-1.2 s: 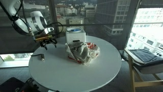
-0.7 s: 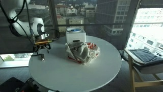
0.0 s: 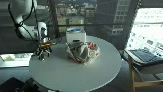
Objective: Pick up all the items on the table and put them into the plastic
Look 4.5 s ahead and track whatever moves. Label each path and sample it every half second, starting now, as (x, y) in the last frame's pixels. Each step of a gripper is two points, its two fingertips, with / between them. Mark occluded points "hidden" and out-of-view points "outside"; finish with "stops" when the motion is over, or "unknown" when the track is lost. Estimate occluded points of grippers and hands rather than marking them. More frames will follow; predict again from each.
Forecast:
L-shaped metal wrench: (40, 56) (41, 56) (50, 48) (64, 40) (76, 42) hidden hidden hidden hidden hidden
white and red plastic bag: (83, 53) (83, 53) (83, 53) (83, 53) (83, 53) (83, 53) (79, 53) (73, 53) (71, 53) (71, 53)
grey cloth: (80, 50) (80, 50) (80, 50) (80, 50) (80, 51) (79, 51) (75, 52) (70, 52) (67, 51) (67, 51)
gripper: (49, 57)/(40, 59) (47, 58)/(43, 59) (54, 48)/(51, 49) (67, 37)/(64, 38) (82, 41)/(79, 41) (81, 50)/(78, 50) (80, 51)/(76, 51) (73, 49)/(66, 50) (68, 44)/(61, 46) unknown

